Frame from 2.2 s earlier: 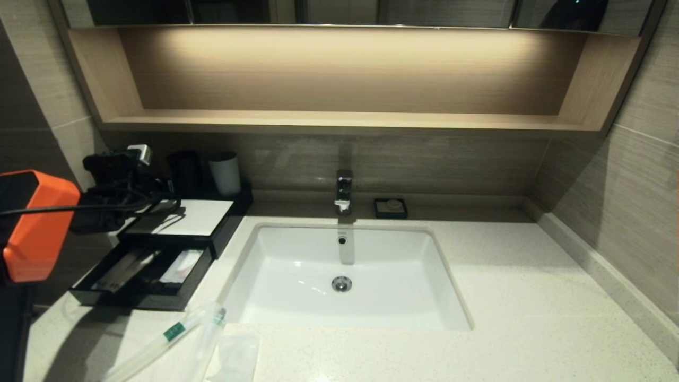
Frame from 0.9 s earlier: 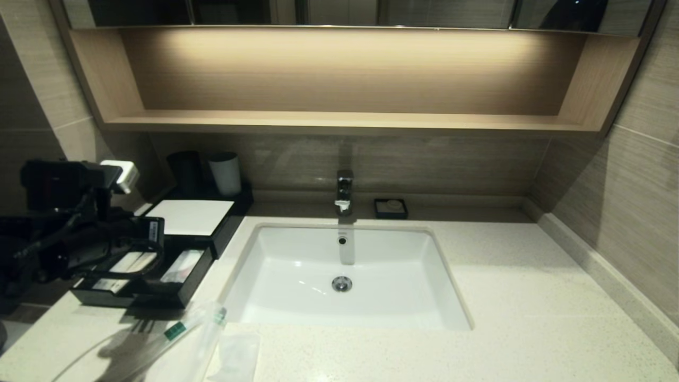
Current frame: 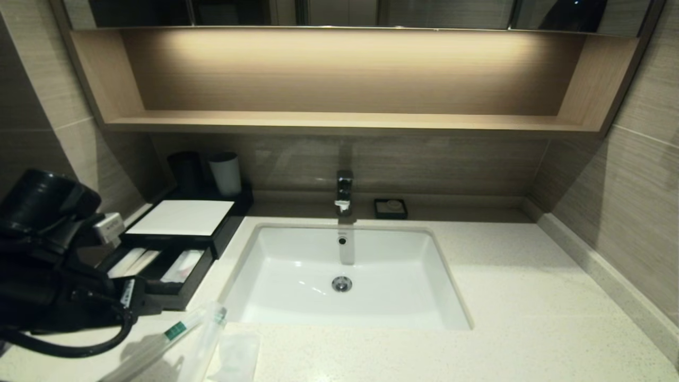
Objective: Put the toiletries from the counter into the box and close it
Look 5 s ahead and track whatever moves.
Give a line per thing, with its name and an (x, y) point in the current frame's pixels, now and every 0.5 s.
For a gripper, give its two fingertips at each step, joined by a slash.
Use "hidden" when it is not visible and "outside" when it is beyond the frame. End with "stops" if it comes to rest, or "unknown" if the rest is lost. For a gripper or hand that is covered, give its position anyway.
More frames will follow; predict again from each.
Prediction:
robot's left gripper: (114, 318)/(157, 314) (137, 338)/(192, 331) (150, 339)/(208, 332) (122, 356)/(186, 347) (116, 362)/(182, 352) (150, 363)/(209, 356) (161, 360)/(217, 354) (153, 359)/(213, 357) (150, 352)/(209, 351) (165, 354)/(223, 356) (176, 363)/(207, 365)

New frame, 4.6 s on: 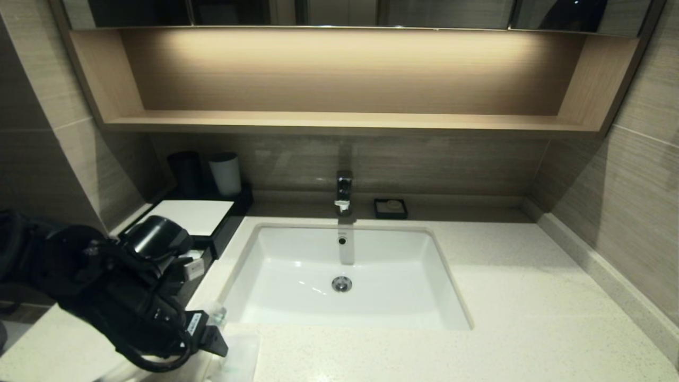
robot's left gripper: (164, 356)/(222, 358) (179, 363)/(204, 364) (191, 359)/(192, 359) (174, 324)/(175, 324) (168, 337)/(170, 337) (160, 346)/(191, 345) (152, 358)/(203, 358) (160, 363)/(216, 364) (157, 365)/(217, 367) (161, 372)/(208, 373) (184, 369)/(186, 369)

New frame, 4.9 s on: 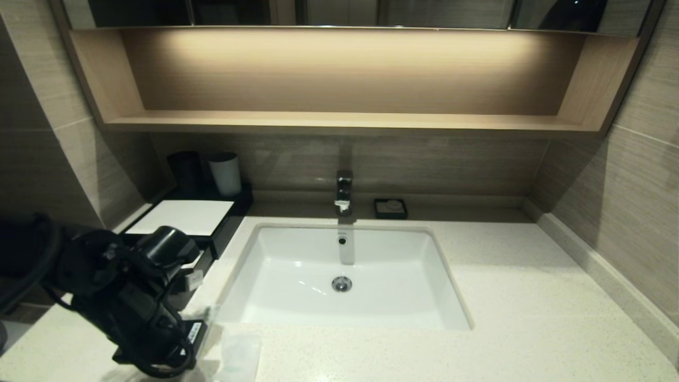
wrapped toothbrush kit: (201, 348) (193, 339) (170, 325) (146, 314) (131, 310) (115, 305) (88, 303) (90, 301) (96, 298) (115, 289) (127, 281)
robot's left gripper: (183, 370)/(187, 370) (184, 362)/(186, 362) (180, 330)/(182, 330) (124, 296)/(127, 295) (102, 294)/(105, 294) (114, 286)/(117, 285) (84, 297)/(87, 297) (83, 303)/(86, 303) (102, 292)/(105, 291) (122, 286)/(124, 286) (132, 279)/(134, 278)

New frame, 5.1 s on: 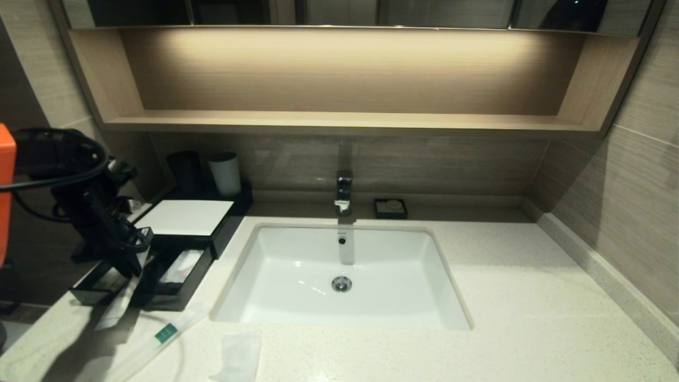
wrapped toothbrush kit: (128, 280) (134, 271) (132, 266) (133, 265) (135, 264) (139, 268) stops
robot's left gripper: (133, 278)/(135, 277) (138, 268)/(140, 267) (139, 259)/(141, 258) (136, 260)/(139, 260) (136, 264)/(138, 264) (134, 264)/(135, 264) (118, 268)/(149, 260) (91, 266)/(142, 255) (91, 284)/(103, 282) (97, 342)/(99, 341) (128, 368)/(145, 370)

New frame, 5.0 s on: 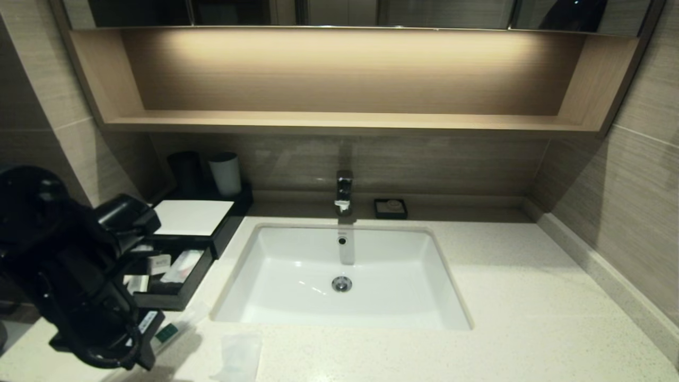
wrapped comb with green label: (153, 346) (153, 346) (153, 346) (153, 346) (153, 346) (153, 346) (153, 346) (156, 345) (155, 342) (153, 337) (142, 321)
robot's left gripper: (128, 368)/(145, 370) (131, 371)/(177, 378) (108, 369)/(168, 378) (89, 368)/(155, 374) (95, 369)/(161, 372) (103, 368)/(166, 369) (107, 371)/(153, 372) (133, 371)/(135, 371) (146, 352)/(147, 352) (151, 339)/(152, 339) (147, 314)/(148, 314)

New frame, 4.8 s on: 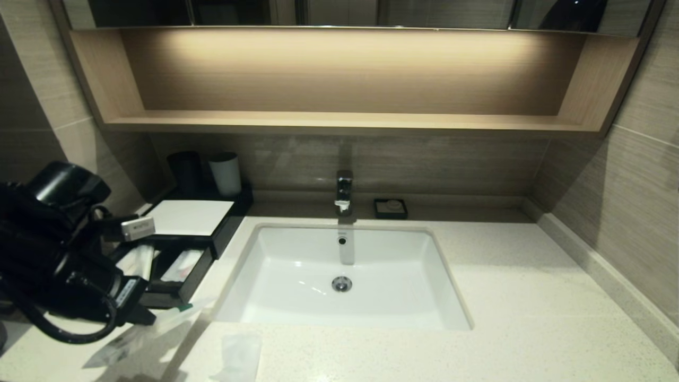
wrapped comb with green label: (149, 332) (131, 303) (115, 275) (111, 257) (111, 257) (111, 258) (114, 260) (121, 266) (125, 269) stops
robot's left gripper: (148, 326)/(149, 326) (136, 298)/(138, 298) (107, 273)/(109, 273) (107, 252)/(109, 252) (108, 255)/(109, 255) (104, 252)/(106, 252) (111, 257)/(112, 257) (120, 266)/(121, 266) (106, 269)/(139, 264) (86, 275)/(136, 267) (95, 285)/(123, 281)

